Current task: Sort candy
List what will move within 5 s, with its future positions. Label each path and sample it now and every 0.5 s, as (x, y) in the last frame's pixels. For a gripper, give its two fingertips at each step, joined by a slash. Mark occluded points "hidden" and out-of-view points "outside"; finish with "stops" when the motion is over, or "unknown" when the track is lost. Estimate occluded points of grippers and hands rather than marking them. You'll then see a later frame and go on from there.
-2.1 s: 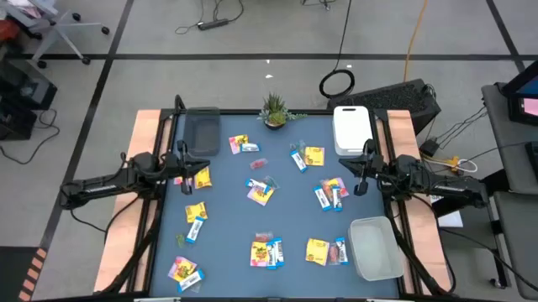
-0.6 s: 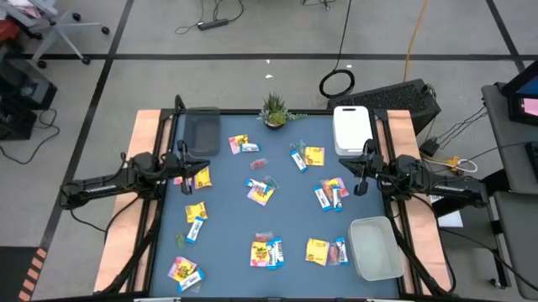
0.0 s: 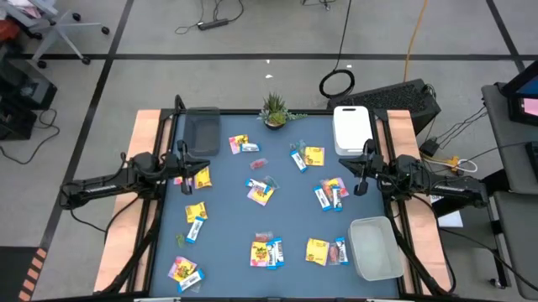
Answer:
robot's left gripper: (210, 162)/(211, 164) (208, 159)/(208, 161) (217, 162)/(217, 162) (233, 162)/(233, 162) (240, 147)/(243, 153) (249, 144)/(251, 152) (250, 148)/(252, 156) (251, 148)/(251, 148) (230, 132)/(230, 133) (200, 130)/(201, 131) (200, 133)/(204, 136)

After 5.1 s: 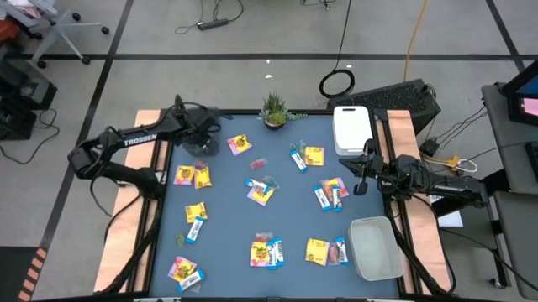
yellow candy packet: (314, 156) (314, 156) (314, 156) (314, 156) (314, 156) (314, 156) (313, 155) (314, 145) (330, 128) hidden hidden
robot's left gripper: (202, 134)/(206, 137) (235, 131)/(235, 131) (245, 148)/(245, 149) (244, 142)/(244, 142) (246, 149)/(246, 149) stops
robot's right gripper: (339, 160)/(339, 160) (341, 158)/(341, 158) (336, 158)/(336, 158) (325, 155)/(326, 152) (318, 163)/(322, 153) (317, 161)/(321, 152) (319, 159)/(319, 158) (315, 147)/(315, 147) (344, 125)/(344, 125) (352, 128)/(352, 128) (348, 135)/(349, 135)

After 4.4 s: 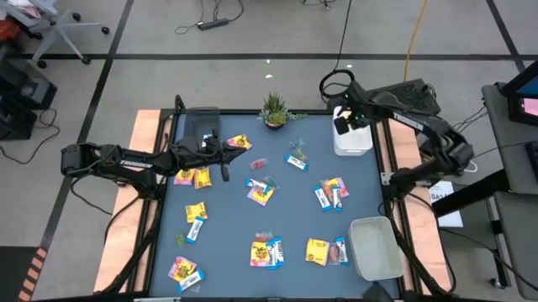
robot's left gripper: (246, 150)/(246, 150) (246, 150)/(246, 150) (250, 161)/(250, 161) (249, 179)/(249, 179) (258, 181)/(258, 181) (258, 172)/(258, 172) stops
robot's right gripper: (353, 125)/(353, 125) (349, 134)/(349, 134) (347, 136)/(351, 133) (321, 151)/(321, 151) (300, 180)/(300, 179) (282, 189)/(284, 181) (273, 189)/(276, 180) (274, 183)/(275, 181) (290, 186)/(290, 185) (347, 213)/(348, 212) (376, 231)/(376, 230)

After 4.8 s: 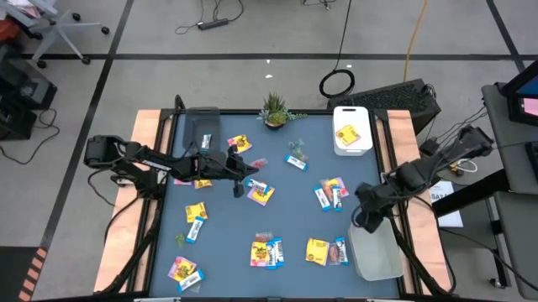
robot's left gripper: (258, 170)/(258, 171) (258, 171)/(258, 171) (257, 171)/(257, 171) (245, 177)/(245, 177) (229, 197)/(229, 197) (216, 189)/(216, 191) (209, 182)/(210, 191) (206, 180)/(206, 185) (216, 181)/(216, 181) (211, 176)/(211, 182) (201, 170)/(205, 179)
robot's right gripper: (369, 225)/(370, 224) (369, 237)/(370, 236) (368, 240)/(371, 235) (354, 218)/(355, 216) (312, 189)/(312, 189) (302, 178)/(302, 178) stops

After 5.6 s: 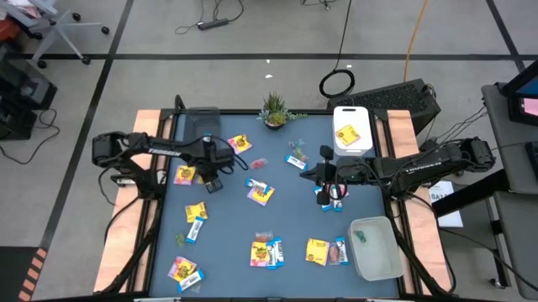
yellow candy packet: (203, 174) (243, 180) (260, 165) (268, 156) (269, 156) (279, 149) (308, 135) (335, 134) hidden (356, 142) (356, 142)
robot's left gripper: (208, 173)/(210, 176) (247, 181)/(247, 181) (264, 159)/(265, 159) (269, 156)/(269, 156) (270, 159)/(270, 159) (268, 157)/(270, 163) (267, 157)/(269, 164) (267, 157)/(269, 164) (267, 157)/(269, 164) (266, 159)/(268, 166) (262, 166)/(264, 172)
robot's right gripper: (300, 175)/(300, 175) (292, 181)/(292, 181) (279, 176)/(283, 167) (268, 169)/(273, 158) (272, 161)/(272, 161) (283, 151)/(283, 151) (314, 136)/(314, 136) (350, 130)/(350, 130) (353, 130)/(353, 130) (350, 130)/(356, 129) (322, 142)/(323, 141)

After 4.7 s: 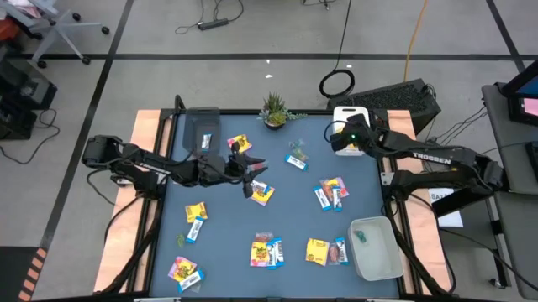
robot's left gripper: (265, 161)/(268, 168) (260, 176)/(260, 178) (251, 180)/(251, 180) (250, 180)/(250, 180) (250, 180)/(250, 180) (248, 175)/(249, 179) (247, 179)/(247, 188) (252, 182)/(252, 192) (256, 183)/(255, 193) (250, 176)/(250, 185) (252, 173)/(252, 182)
robot's right gripper: (342, 129)/(346, 127) (307, 158)/(308, 158) (279, 187)/(280, 184) (262, 190)/(266, 179) (263, 190)/(265, 185) (262, 184)/(262, 183) (259, 184)/(259, 184) (256, 184)/(256, 184) (255, 184)/(255, 184) (264, 183)/(266, 177) (265, 181)/(267, 173)

